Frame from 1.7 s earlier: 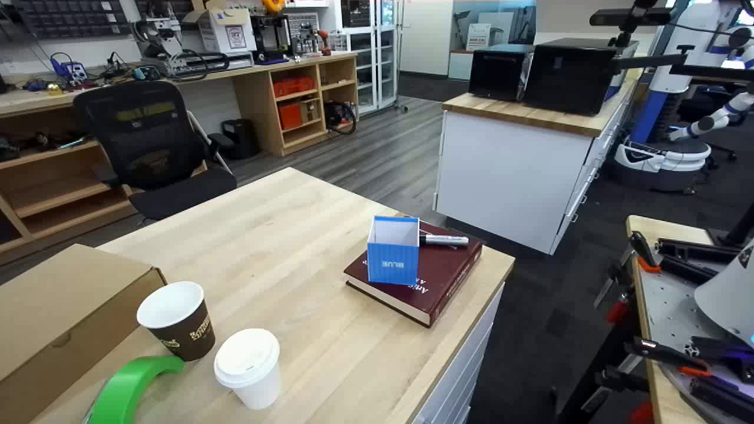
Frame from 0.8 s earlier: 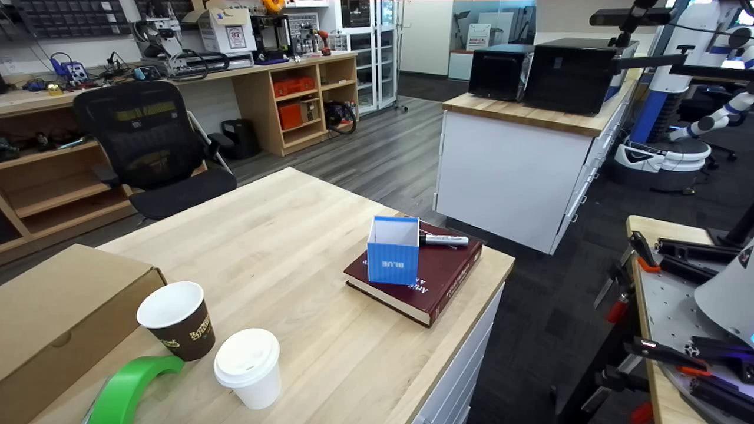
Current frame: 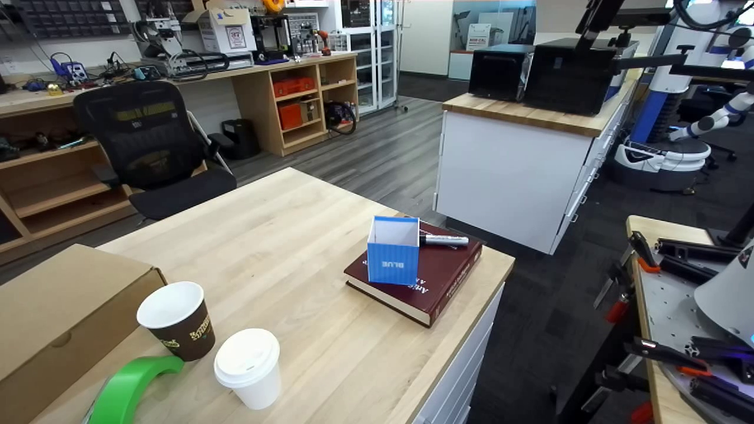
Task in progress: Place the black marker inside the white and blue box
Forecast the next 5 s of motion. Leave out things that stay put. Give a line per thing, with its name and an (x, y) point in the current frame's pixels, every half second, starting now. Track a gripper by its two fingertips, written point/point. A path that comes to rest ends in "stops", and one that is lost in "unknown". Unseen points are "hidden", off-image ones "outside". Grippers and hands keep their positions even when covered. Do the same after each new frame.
gripper: (580, 33)/(579, 52) (545, 52)/(547, 70) (531, 72)/(535, 90) (527, 85)/(534, 105) (526, 86)/(534, 106) (504, 107)/(506, 126) (482, 146)/(483, 168) (475, 178)/(476, 201) (475, 186)/(476, 209) (474, 194)/(476, 217) (458, 206)/(462, 229)

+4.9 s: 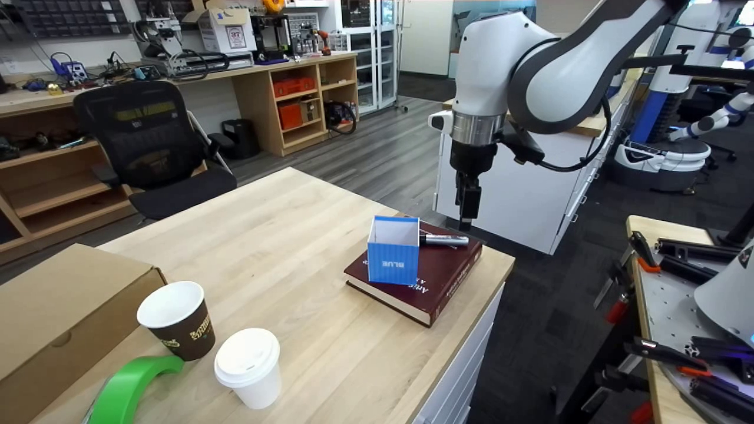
black-capped marker: (437, 239) (437, 239) (437, 239) (437, 239) (437, 239) (435, 225) (432, 211) (430, 187) (431, 171) (431, 174) (430, 183)
gripper: (460, 204)/(464, 228) (454, 213)/(460, 237) (453, 222)/(461, 246) (454, 232)/(461, 255) (452, 236)/(455, 248) (452, 238)/(454, 244) (449, 217)/(451, 223) (446, 184)/(448, 191) (448, 167)/(451, 174) (458, 149)/(464, 155) (462, 153)/(469, 159)

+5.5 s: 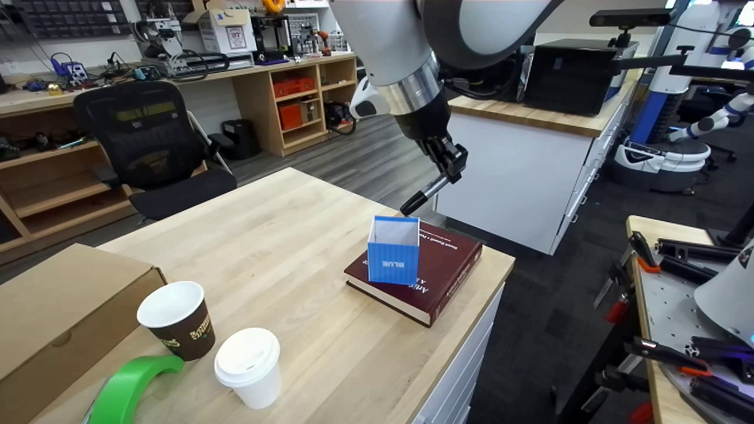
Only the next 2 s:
black-capped marker: (429, 192) (417, 203) (405, 214) (408, 221) (410, 227)
gripper: (447, 173)/(454, 178) (429, 178)/(437, 183) (417, 190)/(425, 194) (399, 184)/(423, 197) (394, 181)/(419, 197)

